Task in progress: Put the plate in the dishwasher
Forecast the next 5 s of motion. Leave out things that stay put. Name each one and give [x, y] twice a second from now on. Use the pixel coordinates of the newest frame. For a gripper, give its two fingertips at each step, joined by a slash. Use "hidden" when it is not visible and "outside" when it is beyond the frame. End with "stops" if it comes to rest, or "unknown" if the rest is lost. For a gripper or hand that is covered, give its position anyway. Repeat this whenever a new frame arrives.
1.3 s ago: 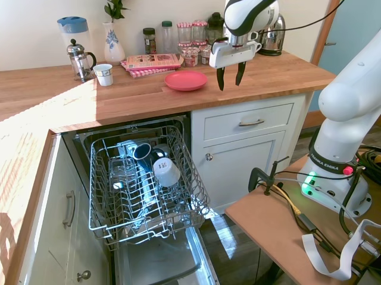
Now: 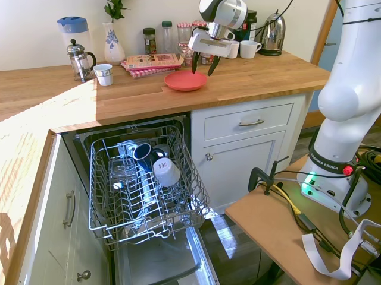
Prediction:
red plastic plate: [186, 81] [186, 81] [185, 81] [182, 81] [174, 87] [155, 101] [137, 116] [129, 141] [134, 176] [143, 195] [154, 199]
robot gripper with black fingers: [193, 74]/[209, 76] [189, 77]/[205, 77] [190, 78]/[201, 76] [194, 79]/[199, 77] [187, 82]/[189, 80] [165, 88]/[167, 87] [144, 95]/[145, 93] [131, 120]/[132, 118] [128, 167]/[129, 165] [129, 193]/[129, 191] [139, 206]/[137, 190]

